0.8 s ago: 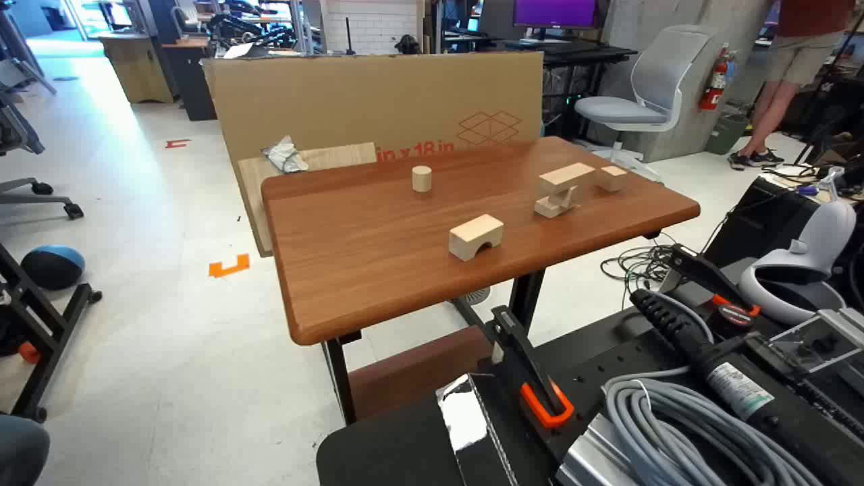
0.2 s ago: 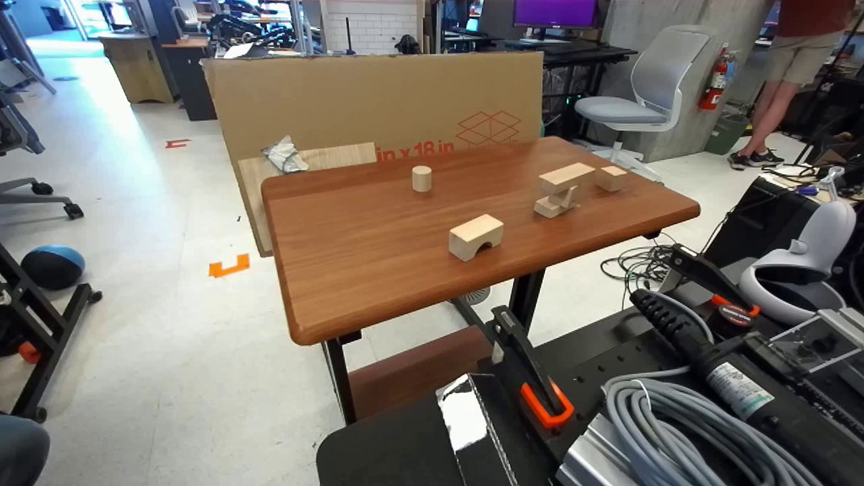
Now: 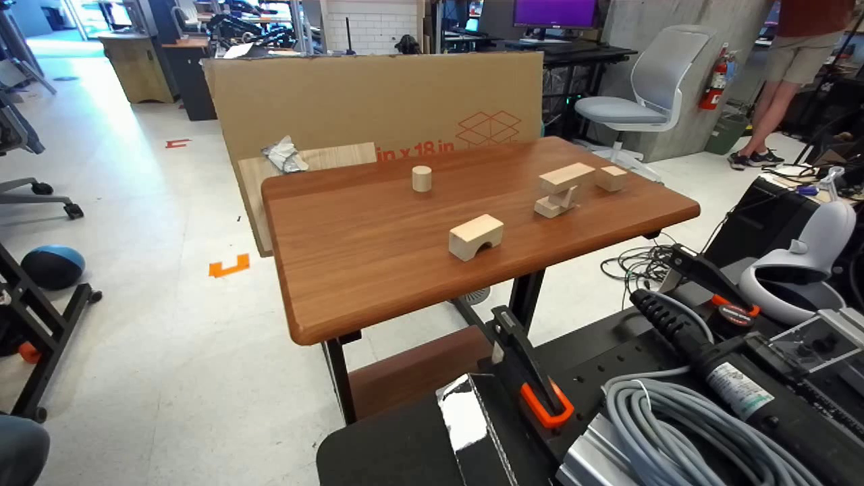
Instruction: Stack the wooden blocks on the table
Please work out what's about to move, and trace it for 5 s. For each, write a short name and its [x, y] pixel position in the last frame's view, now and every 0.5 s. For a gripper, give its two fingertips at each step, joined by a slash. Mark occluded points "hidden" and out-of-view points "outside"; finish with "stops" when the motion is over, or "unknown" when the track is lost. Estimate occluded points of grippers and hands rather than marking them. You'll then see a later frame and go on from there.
gripper: outside outside outside [707, 23]/[667, 7] [634, 119]/[594, 135] [564, 144]/[518, 163] [532, 174]/[486, 195] [524, 205]/[480, 231] [519, 218]/[476, 246] [509, 221]/[466, 248] [500, 229]/[469, 248]

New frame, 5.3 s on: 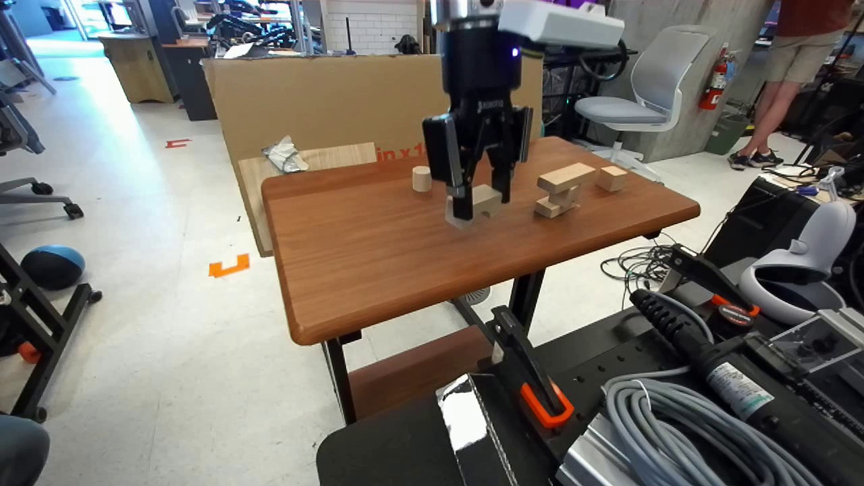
wooden arch block: [474, 205] [519, 99] [565, 104] [562, 124] [578, 128] [592, 139] [590, 150] [578, 154] [570, 158] stops
gripper: [499, 202]/[466, 217] [550, 95]/[514, 100] [591, 103]/[561, 112] [586, 121]/[558, 132] [605, 123]/[578, 132] [620, 134]/[592, 144] [614, 146]/[588, 156] [601, 149]/[575, 159] [591, 153]/[566, 164] [595, 145]/[560, 158] [597, 105]/[556, 113]

